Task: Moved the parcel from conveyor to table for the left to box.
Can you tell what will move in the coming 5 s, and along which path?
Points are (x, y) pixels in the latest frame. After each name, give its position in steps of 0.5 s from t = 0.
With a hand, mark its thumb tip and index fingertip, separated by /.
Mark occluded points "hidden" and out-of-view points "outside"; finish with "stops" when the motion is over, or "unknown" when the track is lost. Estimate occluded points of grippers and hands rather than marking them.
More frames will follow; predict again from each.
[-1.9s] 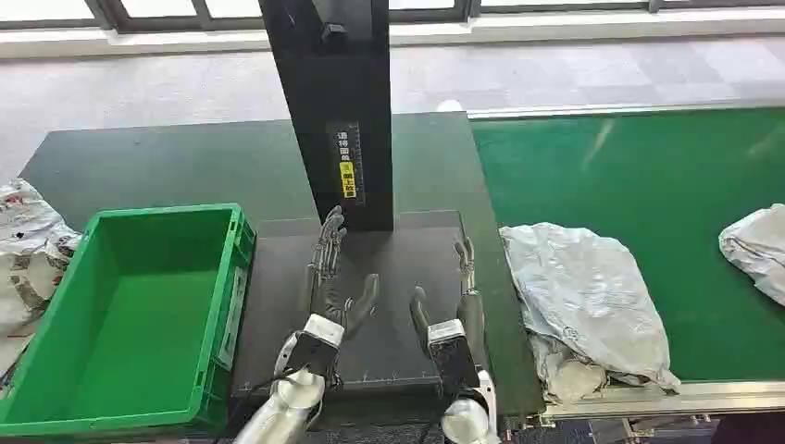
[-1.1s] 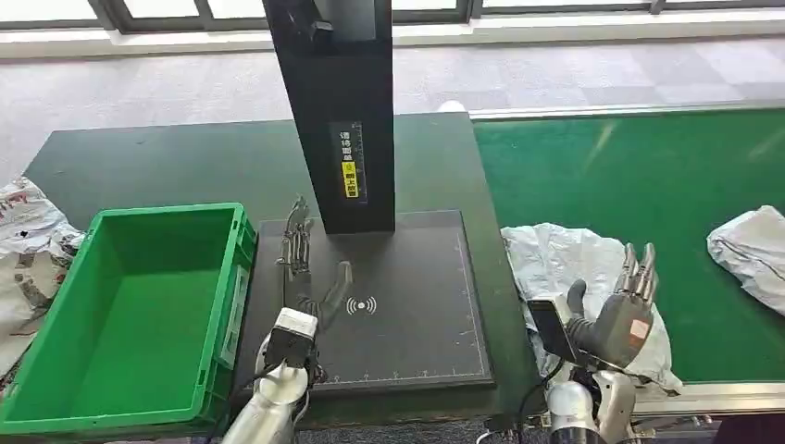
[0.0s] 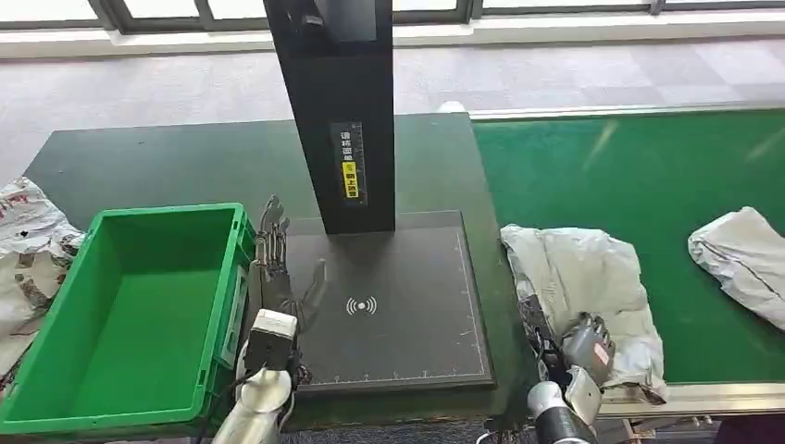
large crumpled grey parcel: (584, 308) (577, 308) (577, 310) (618, 284) (659, 258) (592, 245) (525, 233) (468, 230) (451, 265) (426, 271) (400, 277)
long narrow grey parcel: (754, 269) (749, 272) (746, 276) (742, 281) (738, 287) (730, 288) (722, 289) (713, 290) (705, 291) (698, 291) (692, 292)
left robot hand: (321, 260)/(275, 196) (321, 261)/(276, 197) (321, 261)/(275, 197) (323, 262)/(276, 200) (325, 264)/(277, 202) (329, 268)/(283, 207) (333, 272)/(289, 212) (336, 276)/(295, 216) stops
right robot hand: (565, 331)/(585, 315) (565, 336)/(581, 326) (568, 341)/(584, 331) (597, 323)/(618, 316) (626, 304)/(653, 302) (572, 291)/(597, 282) (518, 279)/(541, 263) (472, 272)/(493, 251) (461, 291)/(477, 266) (427, 291)/(440, 267) (392, 292)/(402, 269)

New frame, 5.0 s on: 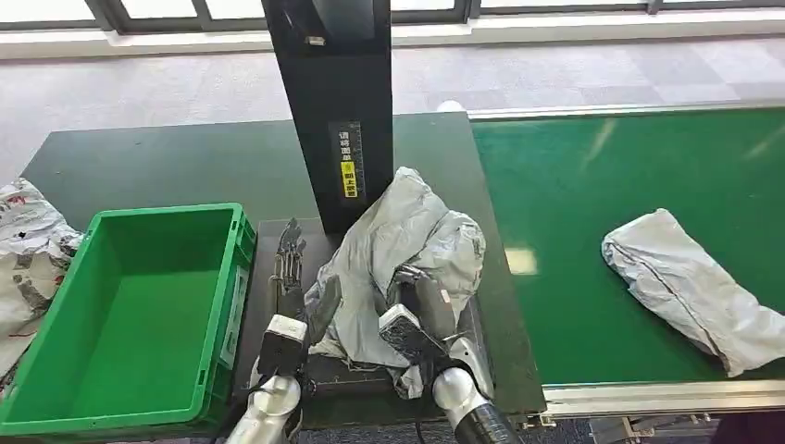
large crumpled grey parcel: (400, 277) (400, 277) (399, 277) (396, 277) (395, 277) (395, 277) (394, 279) (387, 284) (368, 283) (339, 249) (281, 243)
long narrow grey parcel: (692, 292) (686, 292) (677, 292) (669, 292) (661, 292) (652, 292) (643, 292) (635, 293) (626, 293) (617, 294) (608, 295)
left robot hand: (335, 277)/(293, 220) (336, 278)/(294, 220) (335, 275)/(296, 221) (381, 307)/(359, 238) (420, 307)/(407, 238) (430, 308)/(425, 244) (427, 318)/(432, 269) (424, 315)/(425, 288) (404, 309)/(403, 282) (348, 272)/(337, 243) (259, 249)/(241, 229)
right robot hand: (392, 292)/(402, 269) (388, 285)/(411, 235) (400, 275)/(416, 229) (476, 264)/(510, 216) (546, 259)/(599, 212) (549, 253)/(620, 213) (541, 248)/(622, 215) stops

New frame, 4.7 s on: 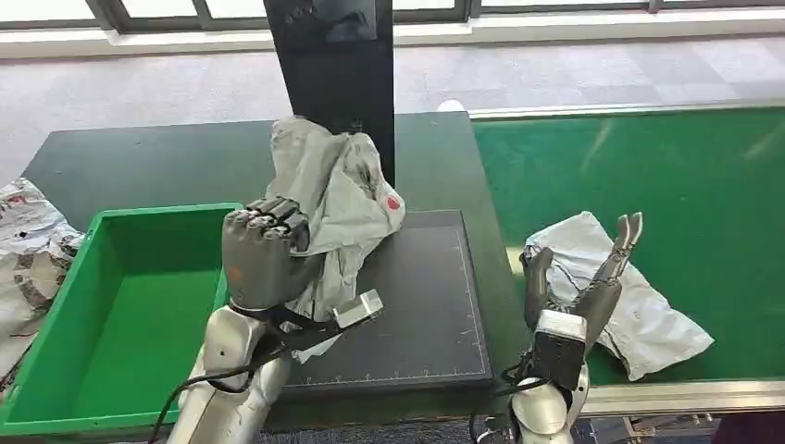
large crumpled grey parcel: (325, 227) (251, 253) (178, 280) (104, 307) (129, 259) (172, 235) (203, 234) (192, 238) (191, 254) (199, 264) (199, 264)
long narrow grey parcel: (613, 294) (604, 295) (594, 295) (585, 296) (580, 296) (576, 297) (573, 298) (569, 299) (566, 300) stops
wide flat grey parcel: hidden hidden hidden hidden (782, 238) (780, 241) (777, 244) (775, 248) (772, 251) (770, 255) (767, 258)
left robot hand: (316, 249)/(300, 221) (220, 249)/(201, 235) (123, 250)/(102, 249) (27, 250)/(2, 264) (84, 225)/(5, 209) (161, 223)/(89, 182) (212, 224)/(155, 184) (181, 227)/(111, 188) (65, 248)/(31, 226) outside (4, 282)/(0, 321)
right robot hand: (545, 249)/(623, 217) (541, 249)/(618, 216) (537, 250)/(612, 215) (534, 250)/(607, 215) (525, 251)/(595, 212) (523, 252)/(592, 214) (526, 253)/(594, 215) (525, 256)/(590, 217) (530, 261)/(586, 222) (549, 284)/(597, 248) (564, 320)/(602, 292)

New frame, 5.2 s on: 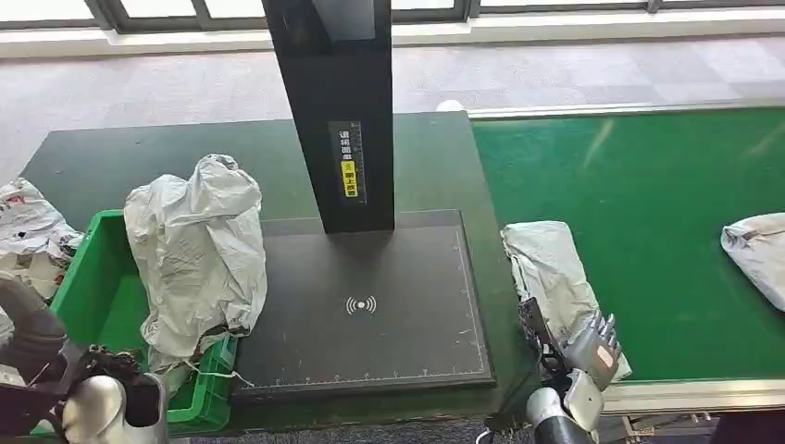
long narrow grey parcel: (561, 302) (551, 303) (594, 281) (638, 260) (699, 233) (565, 248) (466, 270) (422, 295) (396, 305) (388, 302) (402, 307)
wide flat grey parcel: (765, 260) (761, 265) (759, 269) (758, 272) (756, 277) (752, 279) (748, 281) (744, 283) (739, 286) (734, 288) (728, 290)
left robot hand: (4, 282)/(0, 321) (29, 259)/(0, 288) (72, 256)/(1, 262) (115, 254)/(2, 235) (232, 251)/(158, 200) (269, 257)/(207, 201) (292, 260)/(238, 201) (291, 257)/(235, 201) (286, 255)/(228, 201) (279, 255)/(215, 198) (274, 255)/(206, 196)
right robot hand: (563, 336)/(596, 314) (549, 334)/(569, 313) (583, 320)/(605, 310) (617, 307)/(642, 307) (673, 272)/(699, 303) (557, 282)/(583, 291) (477, 297)/(498, 288) (445, 314)/(457, 296) (418, 321)/(430, 302) (407, 307)/(423, 284) (460, 275)/(483, 241)

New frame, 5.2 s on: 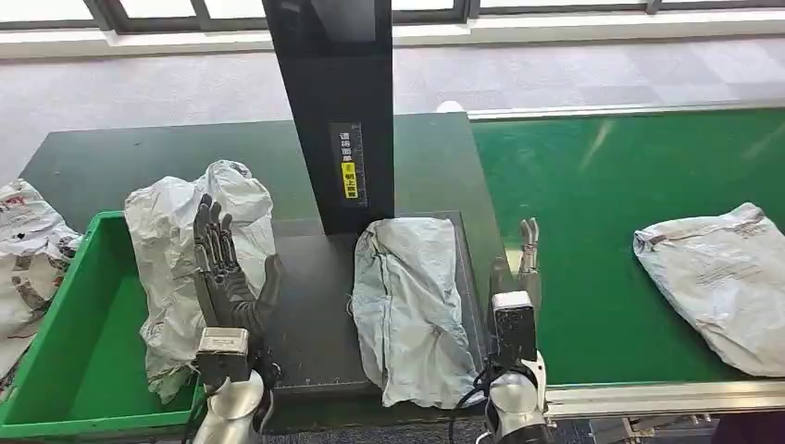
long narrow grey parcel: (413, 313) (413, 313) (413, 313) (413, 313) (414, 313) (415, 315) (412, 316) (390, 309) (304, 274) (217, 239) (159, 238)
wide flat grey parcel: (725, 291) (717, 291) (710, 292) (702, 292) (695, 293) (689, 294) (683, 294) (676, 294) (671, 294) (666, 294) (659, 295)
left robot hand: (273, 255)/(205, 195) (291, 263)/(229, 200) (375, 300)/(353, 227) (389, 319)/(384, 260) (399, 335)/(404, 282) (406, 341)/(409, 304) (410, 341)/(406, 319) (392, 332)/(383, 313) (308, 291)/(289, 283) (223, 250)/(194, 253) (164, 231)/(128, 239)
right robot hand: (499, 259)/(525, 221) (530, 259)/(557, 222) (572, 259)/(610, 226) (578, 264)/(617, 230) (580, 267)/(619, 233) (578, 267)/(617, 233) (567, 266)/(603, 231) (545, 264)/(577, 225) (533, 264)/(566, 224) (521, 265)/(555, 223) (514, 266)/(547, 223)

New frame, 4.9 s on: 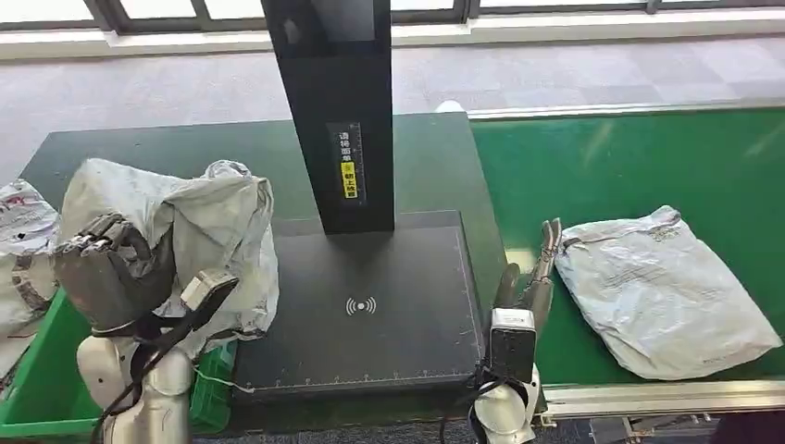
long narrow grey parcel: (163, 235) (145, 250) (136, 257) (146, 239) (153, 243) (153, 269) (151, 289) stops
wide flat grey parcel: (661, 294) (652, 295) (644, 296) (636, 296) (628, 296) (619, 296) (611, 297) (608, 298) (603, 298) (592, 297) (585, 298)
left robot hand: (169, 228)/(133, 235) (141, 243)/(111, 251) (114, 250)/(50, 239) (80, 251)/(8, 254) (94, 243)/(23, 246) (144, 229)/(55, 202) (189, 222)/(91, 172) (212, 228)/(116, 170) (226, 235)/(131, 170) (233, 238)/(139, 172) (240, 238)/(149, 175)
right robot hand: (514, 265)/(547, 222) (513, 270)/(544, 228) (515, 274)/(548, 232) (532, 278)/(572, 234) (554, 278)/(601, 238) (572, 274)/(625, 243) (595, 276)/(650, 253) (591, 302)/(636, 283) (583, 324)/(616, 304) (579, 330)/(598, 311) (578, 334)/(594, 318)

